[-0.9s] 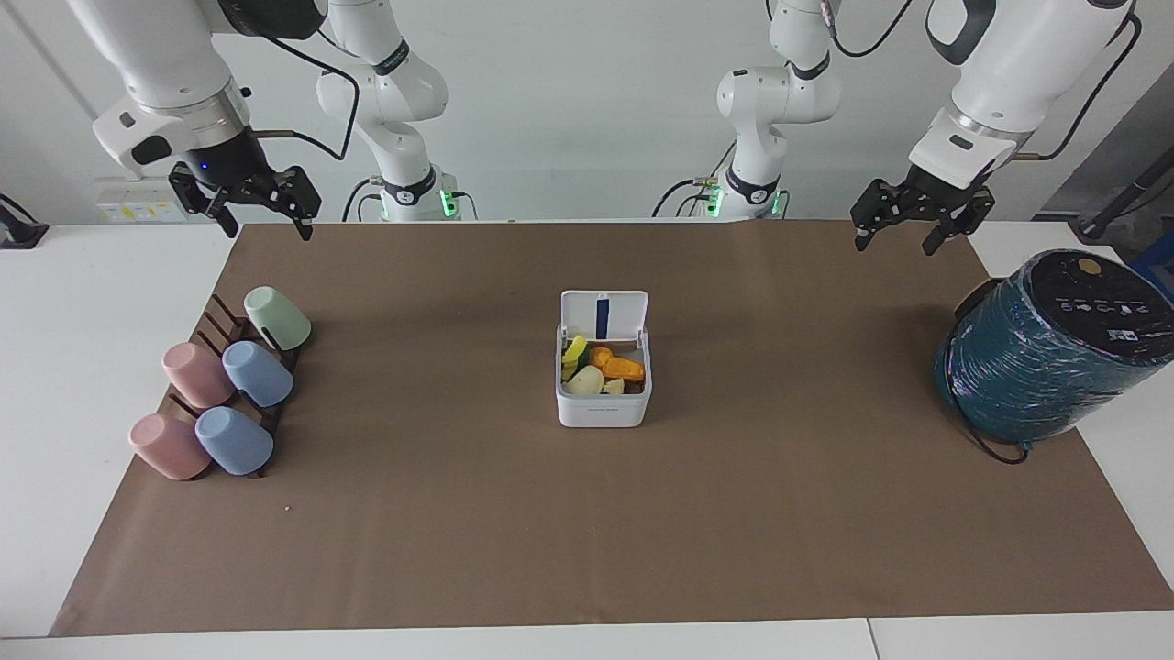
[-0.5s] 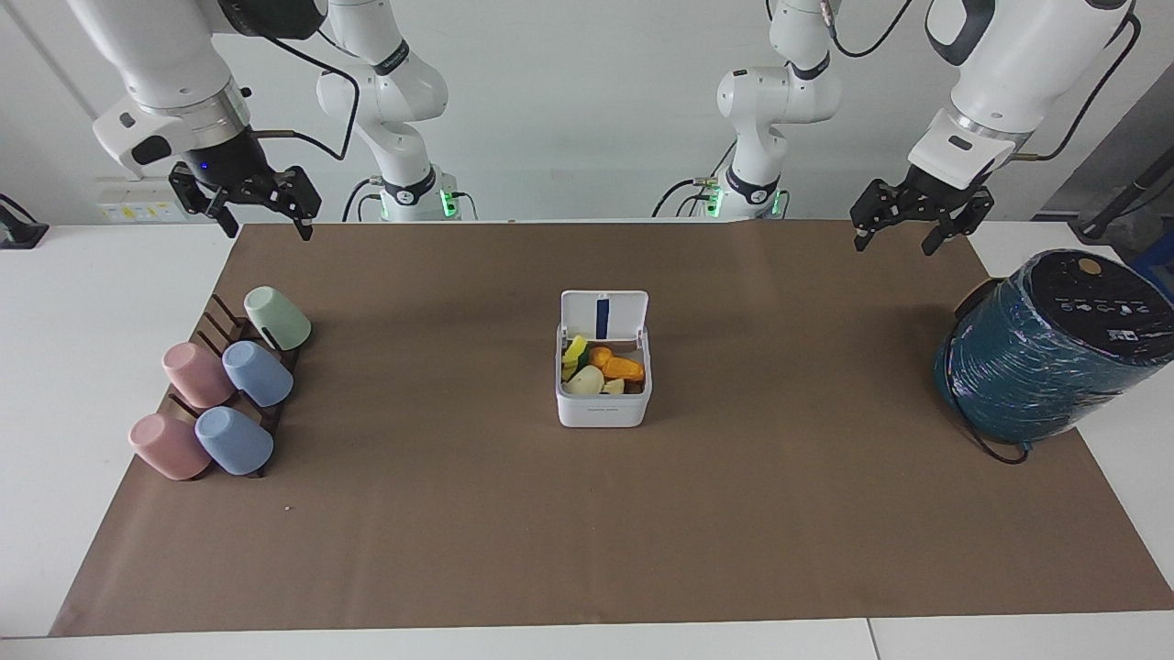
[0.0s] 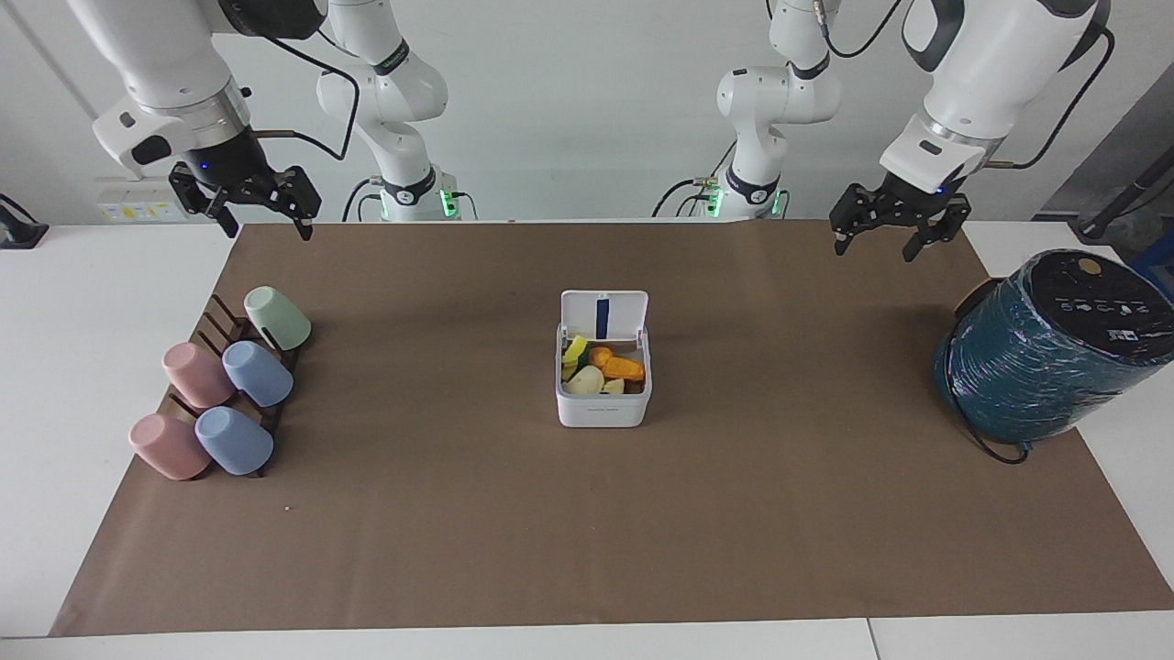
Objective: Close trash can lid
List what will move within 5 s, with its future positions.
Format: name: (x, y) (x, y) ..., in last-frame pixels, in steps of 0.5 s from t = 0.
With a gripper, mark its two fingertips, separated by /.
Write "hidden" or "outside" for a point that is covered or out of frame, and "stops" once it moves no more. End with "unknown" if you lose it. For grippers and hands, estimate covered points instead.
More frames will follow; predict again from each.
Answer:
robot's left gripper: (850, 248)/(914, 253) (752, 249)/(815, 257) (668, 244)/(721, 252) (636, 263)/(639, 264) (604, 284)/(605, 284) (597, 307)/(598, 307) (607, 337)/(608, 337) (607, 368)/(608, 369) (600, 391)/(601, 391) (602, 382)/(607, 383) (634, 337)/(643, 338)

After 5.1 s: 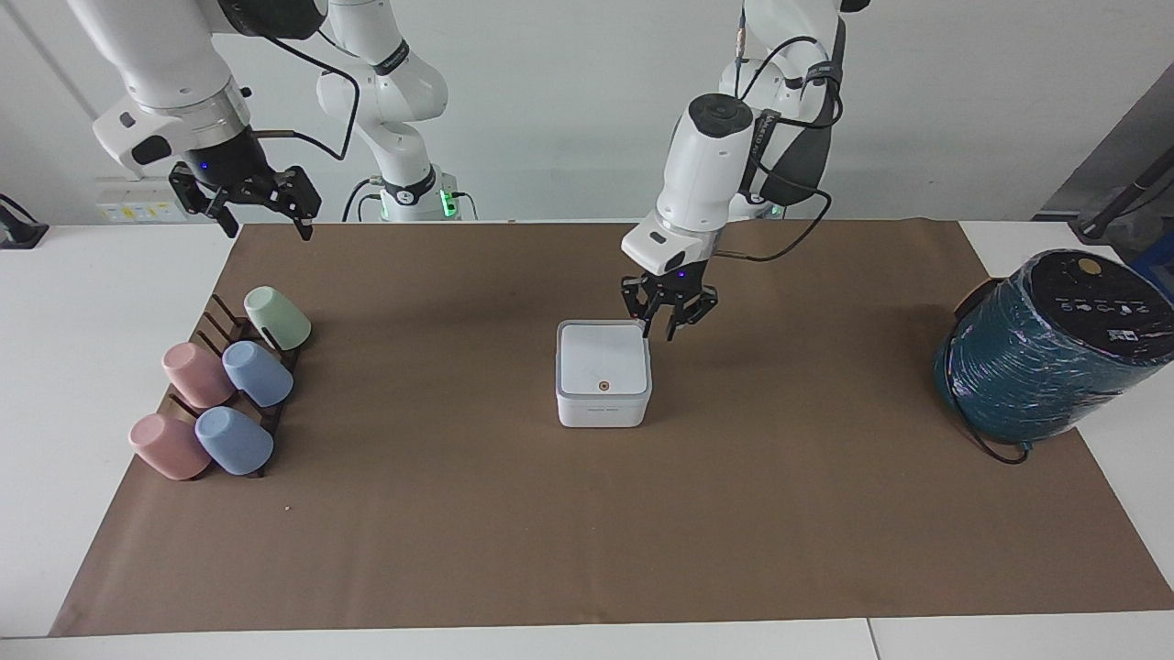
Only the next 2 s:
robot's left gripper: (649, 336)/(671, 338) (732, 320)/(791, 323) (838, 296)/(899, 298) (922, 254)/(985, 251) (920, 232)/(983, 231)

